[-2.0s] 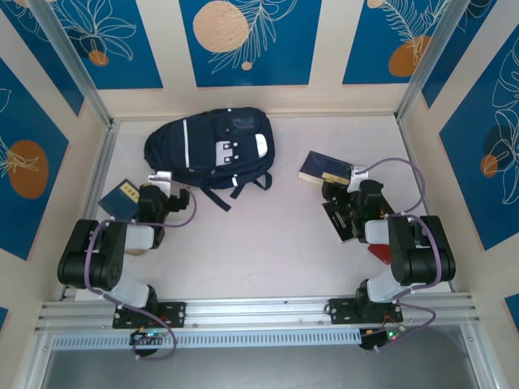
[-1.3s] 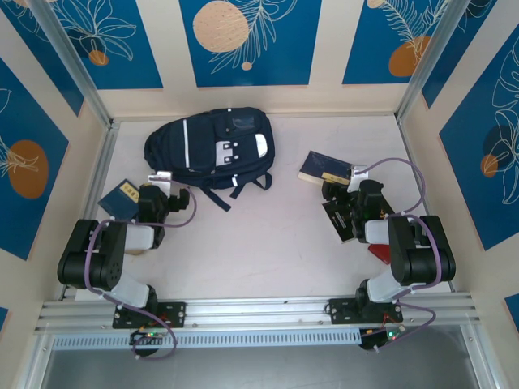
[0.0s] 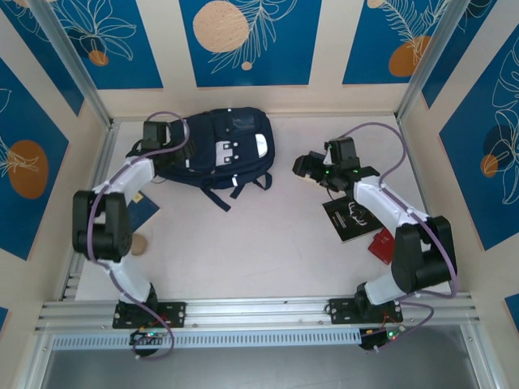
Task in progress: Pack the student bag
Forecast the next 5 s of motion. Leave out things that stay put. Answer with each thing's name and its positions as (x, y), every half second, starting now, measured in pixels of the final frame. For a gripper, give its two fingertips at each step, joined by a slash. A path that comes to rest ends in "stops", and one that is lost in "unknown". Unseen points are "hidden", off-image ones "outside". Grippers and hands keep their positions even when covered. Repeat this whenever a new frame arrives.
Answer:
navy backpack: (212, 148) (214, 149) (247, 155) (248, 157) (245, 164) (223, 184) (224, 185) (224, 185) (221, 183) (218, 180) (215, 178)
thick dark blue book: (326, 170) (326, 170) (332, 170) (337, 169) stops
left gripper: (195, 147)/(192, 160) (204, 156)/(200, 165) (262, 187)/(261, 190) (237, 176)/(234, 184) (228, 191)/(226, 197) (239, 218)/(238, 222) (248, 194)/(244, 199) (259, 210)/(250, 206) (249, 206)/(242, 202) (235, 197)/(229, 195) (223, 190)/(220, 189)
right gripper: (294, 166)/(307, 176) (273, 175)/(294, 188) (278, 174)/(299, 187) (265, 174)/(286, 188) (251, 172)/(272, 187) (251, 174)/(271, 189) (277, 168)/(297, 183) (293, 179)/(313, 195) (288, 181)/(302, 193) (277, 180)/(283, 187) (266, 179)/(267, 183)

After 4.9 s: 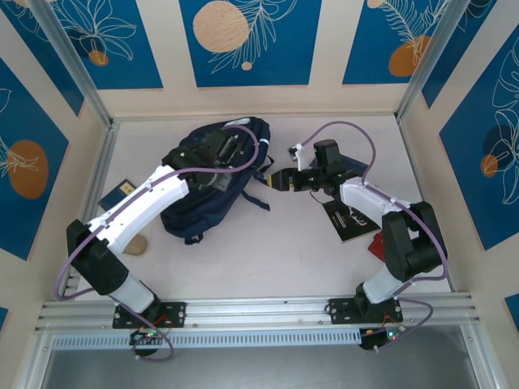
navy backpack: (215, 177) (216, 178) (216, 180) (219, 182) (221, 186) (237, 177) (237, 177) (237, 176) (237, 171) stops
left gripper: (223, 190)/(220, 189) (223, 190)/(220, 189) (224, 190)/(221, 189) (233, 189)/(229, 188) (242, 187)/(239, 188) (249, 183)/(242, 192) (253, 193)/(245, 201) (255, 199)/(247, 205) (248, 190)/(245, 192) (249, 183)/(246, 185) (253, 183)/(250, 185)
right gripper: (268, 179)/(268, 183) (260, 180)/(262, 184) (260, 180)/(262, 183) (255, 199)/(257, 203) (249, 224)/(251, 227) (285, 194)/(285, 199) (286, 194)/(287, 198) (288, 195)/(289, 199) (283, 201)/(284, 205) (268, 209)/(270, 214) (275, 196)/(278, 205)

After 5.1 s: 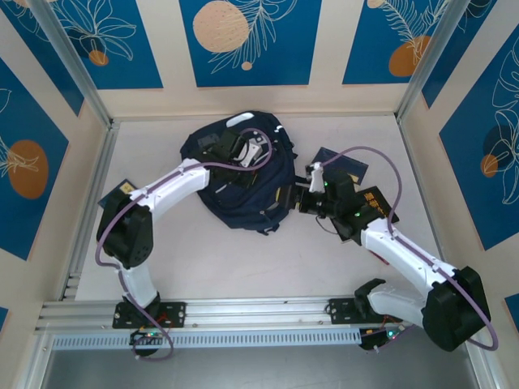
navy backpack: (238, 170) (240, 173) (234, 174) (220, 170) (218, 169) (215, 169) stops
left gripper: (254, 182)/(251, 185) (250, 186)/(247, 189) (246, 187)/(243, 194) (235, 203)/(232, 212) (242, 208)/(240, 216) (237, 215)/(235, 219) (233, 216)/(230, 219) (228, 218)/(225, 221) (225, 218)/(223, 221) (224, 216)/(220, 220) (220, 217)/(214, 222)
right gripper: (277, 193)/(281, 203) (269, 170)/(283, 186) (259, 172)/(265, 180) (242, 167)/(246, 173) (236, 162)/(241, 168) (232, 164)/(236, 170) (229, 167)/(232, 172) (230, 171)/(234, 176) (237, 179)/(240, 183) (242, 185)/(245, 188) (244, 187)/(247, 190)

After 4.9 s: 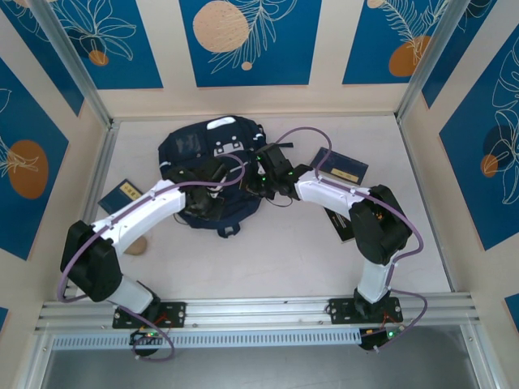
navy backpack: (213, 173) (219, 174) (219, 174) (219, 174) (219, 174) (219, 174) (223, 176) (230, 176) (238, 175) (242, 175) (242, 175)
left gripper: (222, 216)/(217, 220) (215, 220)/(208, 228) (240, 217)/(237, 227) (243, 221)/(240, 228) (246, 225)/(244, 230) (245, 227)/(243, 231) (239, 229)/(237, 232) (232, 228)/(230, 232) (241, 227)/(238, 230) (253, 226)/(250, 230) (250, 228)/(248, 232)
right gripper: (242, 187)/(245, 190) (251, 185)/(254, 189) (248, 186)/(251, 189) (249, 186)/(252, 189) (250, 186)/(253, 190) (251, 187)/(254, 190) (254, 188)/(257, 192) (264, 183)/(273, 192) (272, 190)/(285, 204) (273, 201)/(284, 214) (271, 203)/(277, 211)

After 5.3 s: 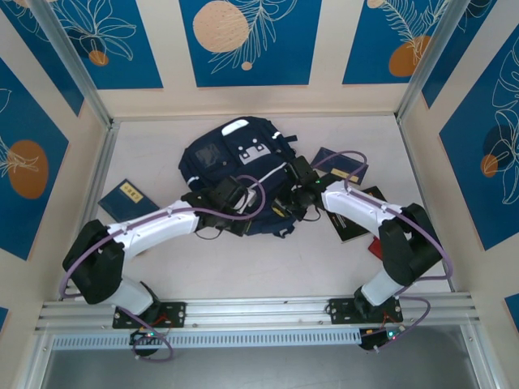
navy backpack: (242, 175) (243, 175) (241, 174) (233, 168) (225, 156) stops
thin blue book with yellow label: (128, 205) (128, 205) (128, 205) (128, 205) (128, 205) (129, 206) (137, 208) (165, 219) (181, 223) (196, 227) (196, 227)
left gripper: (247, 230)/(244, 233) (227, 225)/(225, 229) (209, 211)/(208, 214) (197, 200)/(195, 203) (174, 186)/(168, 196) (175, 187)/(153, 206) (182, 191)/(160, 210) (211, 207)/(187, 224) (202, 206)/(184, 221) (194, 204)/(181, 219) (196, 221)/(174, 242)
right gripper: (272, 207)/(275, 210) (277, 202)/(279, 205) (273, 196)/(276, 199) (255, 190)/(259, 193) (251, 172)/(268, 183) (251, 169)/(273, 184) (251, 175)/(274, 190) (252, 176)/(275, 190) (232, 188)/(251, 200) (212, 201)/(226, 209) (210, 214)/(221, 218)

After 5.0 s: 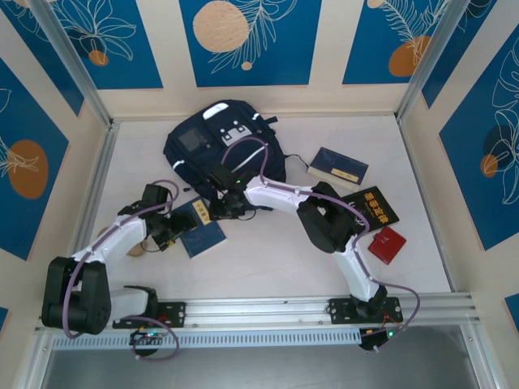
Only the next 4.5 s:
thin blue book with yellow label: (196, 227) (196, 227) (197, 224) (200, 217) (198, 216) (186, 210) (186, 177) (189, 155) (193, 156) (211, 163)
left gripper: (195, 221)/(174, 242) (198, 222)/(178, 243) (201, 219)/(183, 240) (199, 210)/(191, 228) (196, 217)/(194, 225) (187, 214)/(185, 217) (189, 182)/(186, 186) (193, 161)/(190, 167) (196, 159)/(192, 168) (202, 167)/(195, 185)
right gripper: (210, 214)/(221, 218) (211, 218)/(222, 222) (211, 217)/(224, 221) (212, 214)/(226, 218) (210, 215)/(226, 221) (216, 200)/(235, 208) (224, 176)/(238, 195) (219, 164)/(227, 186) (208, 164)/(211, 180) (221, 168)/(225, 175)

